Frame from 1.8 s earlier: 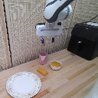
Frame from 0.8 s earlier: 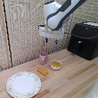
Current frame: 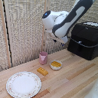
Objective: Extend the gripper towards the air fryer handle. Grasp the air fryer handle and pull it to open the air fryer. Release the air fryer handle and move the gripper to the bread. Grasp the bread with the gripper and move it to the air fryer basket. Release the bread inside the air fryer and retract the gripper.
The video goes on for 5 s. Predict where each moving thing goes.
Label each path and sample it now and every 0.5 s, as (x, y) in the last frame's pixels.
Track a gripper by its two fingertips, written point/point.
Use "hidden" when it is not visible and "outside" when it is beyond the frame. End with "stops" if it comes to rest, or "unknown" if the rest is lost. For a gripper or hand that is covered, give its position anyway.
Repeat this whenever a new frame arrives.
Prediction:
black air fryer basket: (83, 47) (83, 47) (83, 47) (83, 47) (83, 47) (83, 47) (83, 47) (83, 47) (83, 47) (83, 47) (81, 48)
gripper: (62, 44)/(56, 42) (68, 45)/(62, 42) (72, 46)/(67, 43) (75, 46)/(70, 42) (77, 44)/(72, 41) (78, 44)/(73, 41) (83, 45)/(77, 43) (83, 46)/(77, 44) (81, 47)/(78, 45) (80, 47)/(77, 46) (77, 49)/(74, 48)

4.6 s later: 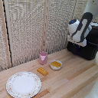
black air fryer basket: (82, 48) (80, 49) (79, 49) (78, 50) (77, 51) (76, 52) stops
gripper: (80, 47)/(77, 46) (76, 49)/(73, 48) (74, 50)/(71, 49) (73, 52)/(70, 51) (69, 54)/(66, 53) (68, 54)/(64, 53) (70, 49)/(63, 47) (68, 43)/(61, 41) (67, 43)/(58, 42) (66, 46)/(56, 46) (62, 50)/(53, 51)

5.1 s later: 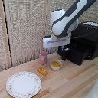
small golden bread loaf: (43, 71) (43, 71) (43, 71) (43, 71) (43, 71) (43, 72) (42, 70) (41, 62) (40, 53) (42, 45) (49, 41)
gripper: (61, 50)/(52, 52) (55, 56)/(46, 59) (51, 63)/(43, 66) (48, 66)/(40, 69) (47, 69)/(39, 72) (46, 70)/(39, 74) (45, 71)/(40, 73) (43, 61)/(38, 63) (42, 52)/(37, 53) (45, 45)/(39, 46) (51, 37)/(45, 38)

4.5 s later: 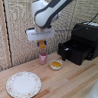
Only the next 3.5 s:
small golden bread loaf: (42, 45) (49, 41) (56, 37) (63, 34) (69, 36) (73, 41) (72, 44) (72, 47)
gripper: (45, 45)/(39, 46) (51, 37)/(45, 38) (59, 35)/(53, 35) (66, 35)/(60, 35) (73, 36)/(68, 36) (75, 42)/(70, 42) (74, 47)/(69, 47) (75, 48)/(70, 48)

